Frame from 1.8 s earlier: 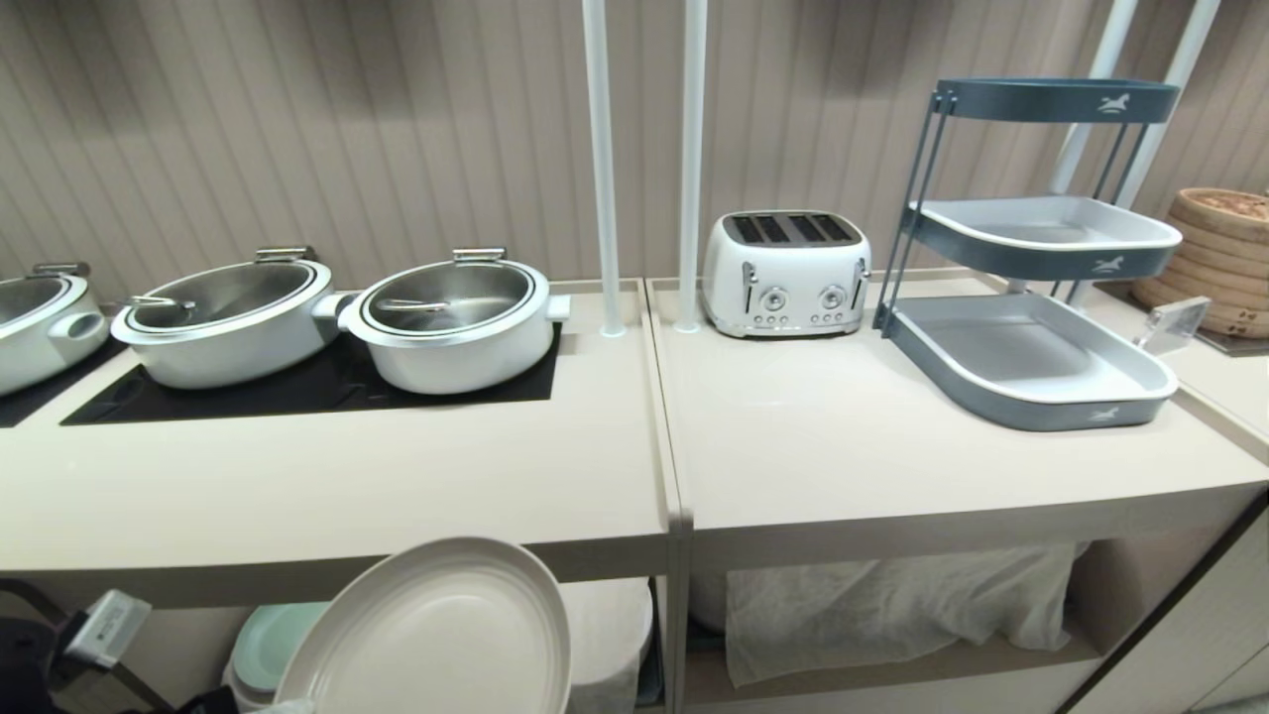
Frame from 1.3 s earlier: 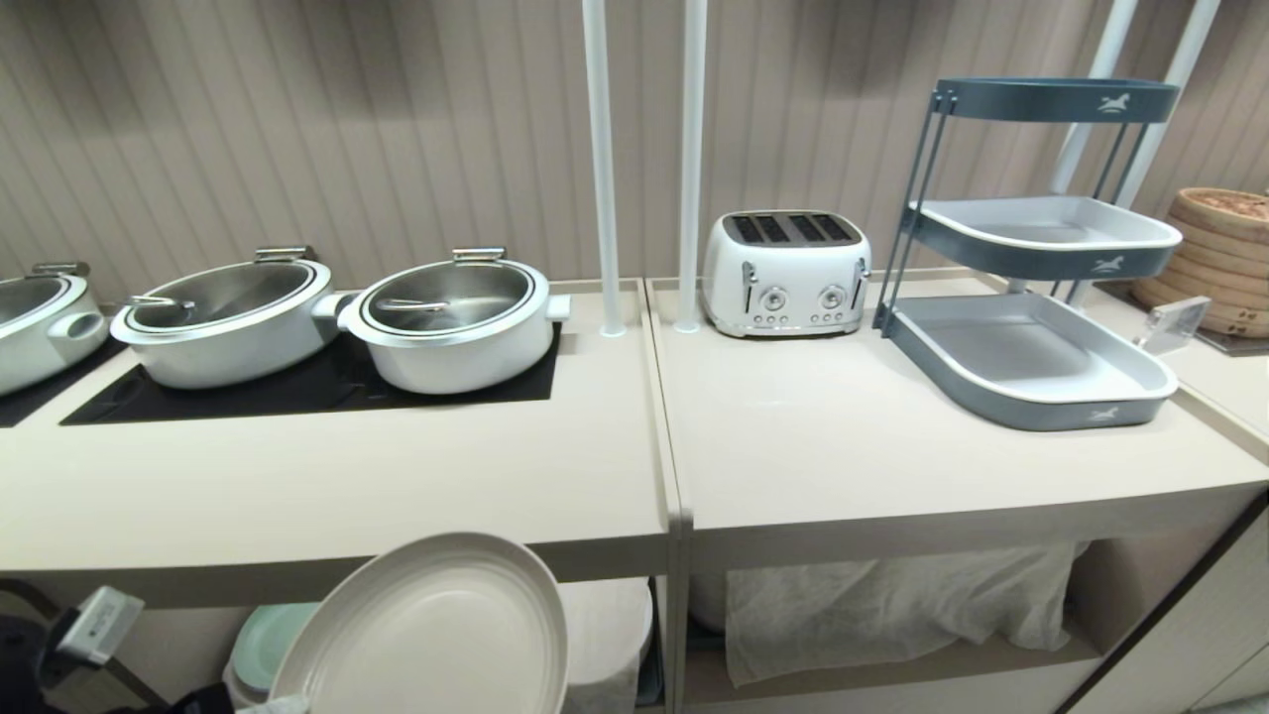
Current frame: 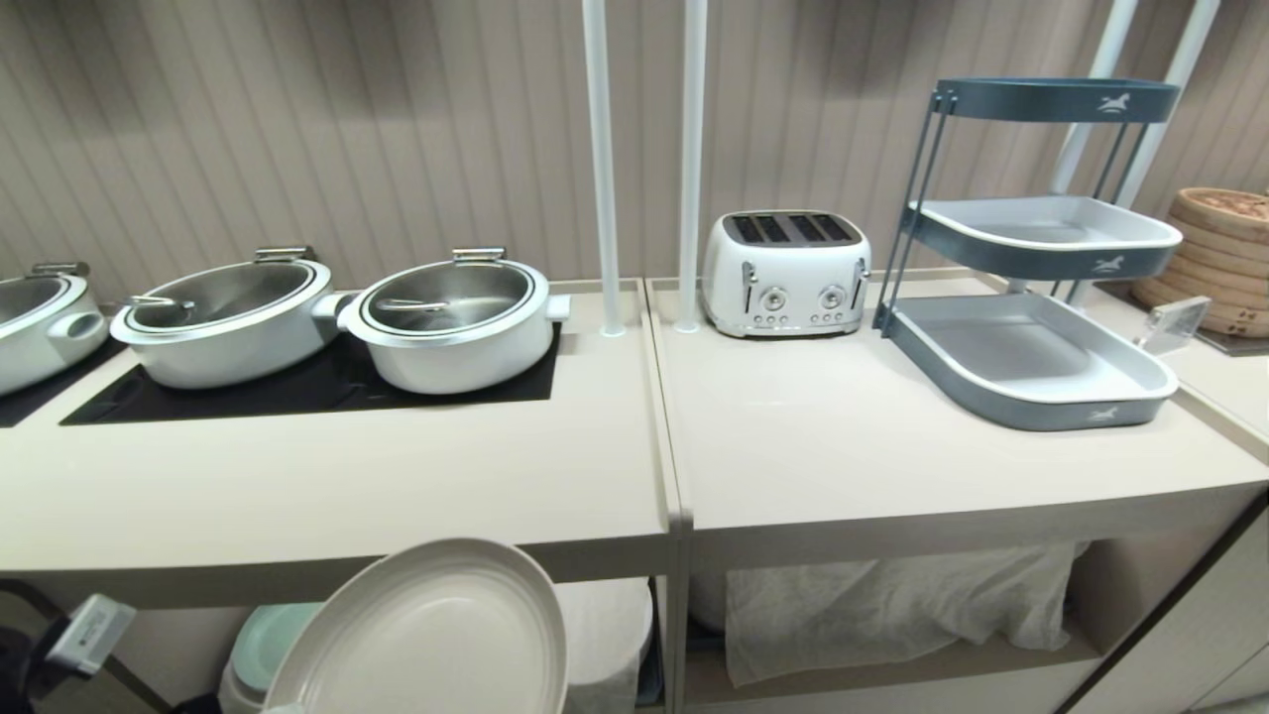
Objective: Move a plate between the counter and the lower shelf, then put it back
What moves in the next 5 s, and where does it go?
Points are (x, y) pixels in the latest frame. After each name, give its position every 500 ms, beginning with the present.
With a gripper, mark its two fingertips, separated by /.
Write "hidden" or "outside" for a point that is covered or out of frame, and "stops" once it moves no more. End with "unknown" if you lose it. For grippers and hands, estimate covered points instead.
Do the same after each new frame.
beige plate: (412, 678) (415, 680) (416, 683) (411, 685) (408, 689) (405, 693) (404, 688) (402, 682) (397, 678) (392, 674) (419, 632)
robot's left gripper: outside outside outside outside outside outside outside outside outside outside (281, 691)/(287, 686)

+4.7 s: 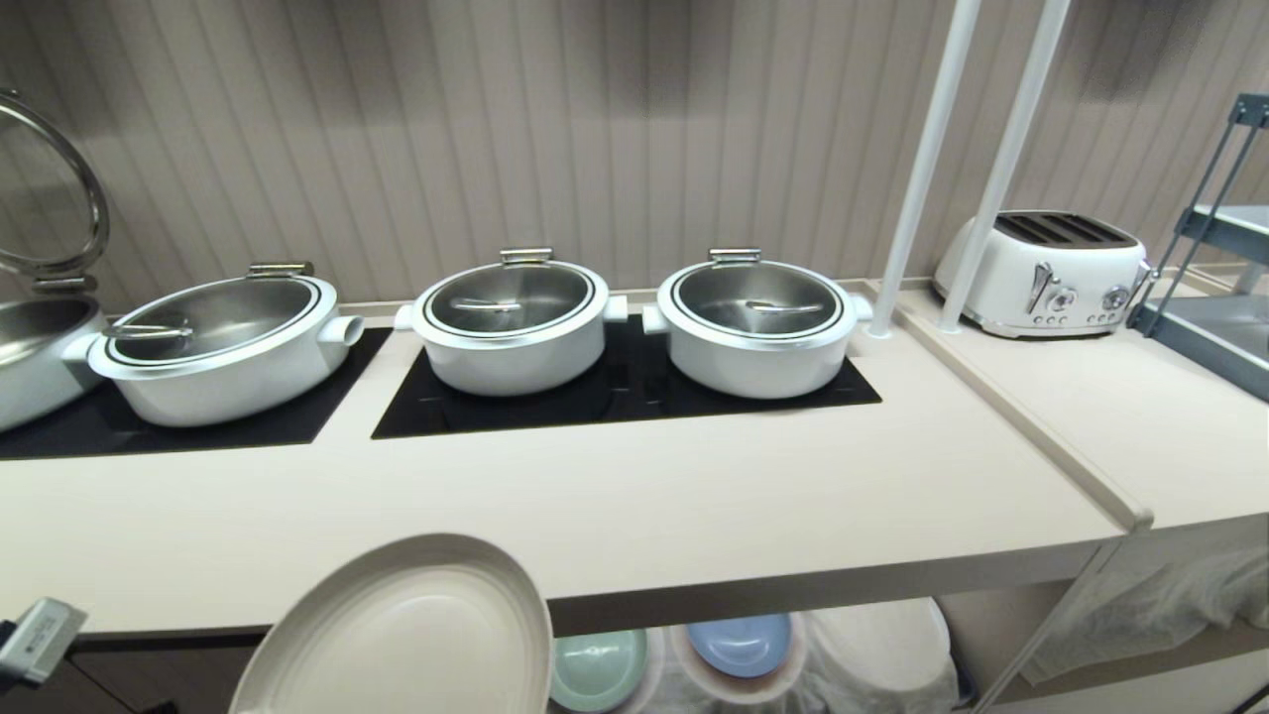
beige plate: (391, 672) (434, 612) (477, 552) (503, 521) (518, 510) (524, 505) stops
robot's left gripper: outside (294, 672)/(301, 667) (365, 579)/(371, 575) (429, 525)/(434, 522) (443, 524)/(447, 520) (446, 535)/(450, 532) (452, 533)/(456, 530) (455, 532)/(460, 529) (455, 534)/(460, 531) (441, 543)/(469, 522) (423, 547)/(481, 504)

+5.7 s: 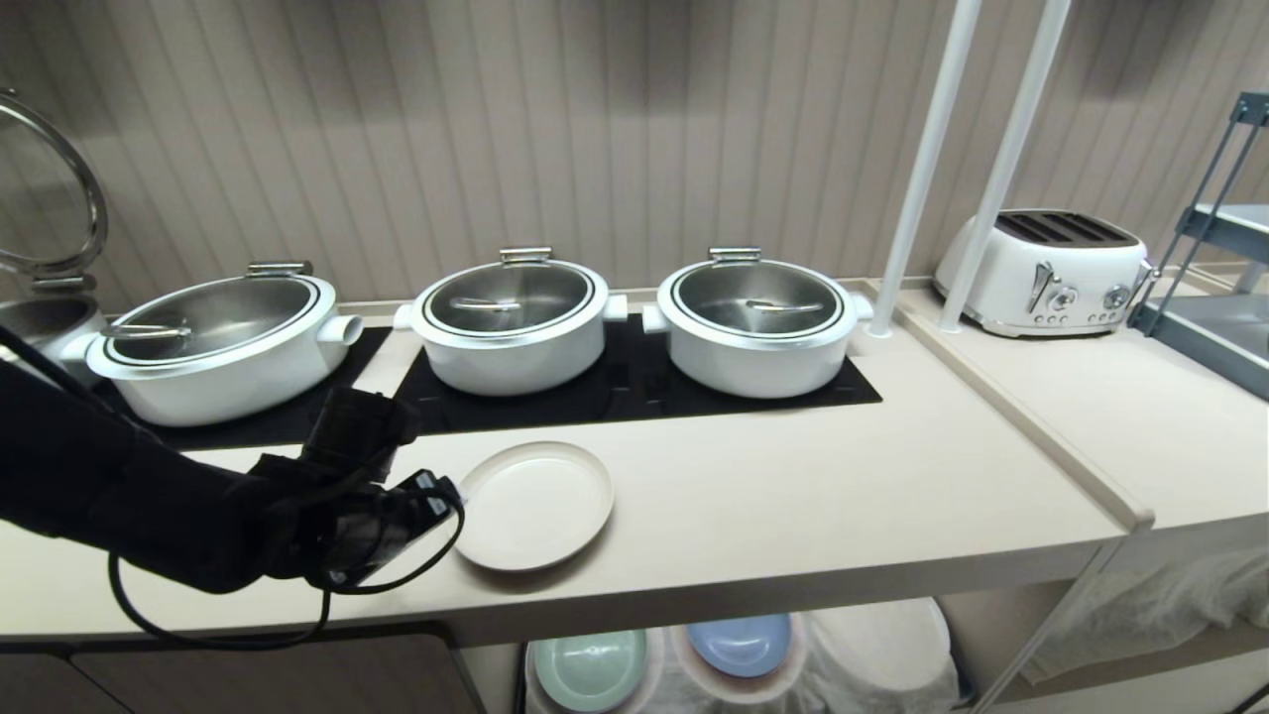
robot's left gripper: (385, 558)/(462, 501) (361, 565)/(434, 509) (363, 547)/(366, 545) (297, 559)/(300, 557) (199, 626)/(204, 624) (74, 700)/(79, 698) outside outside outside stops

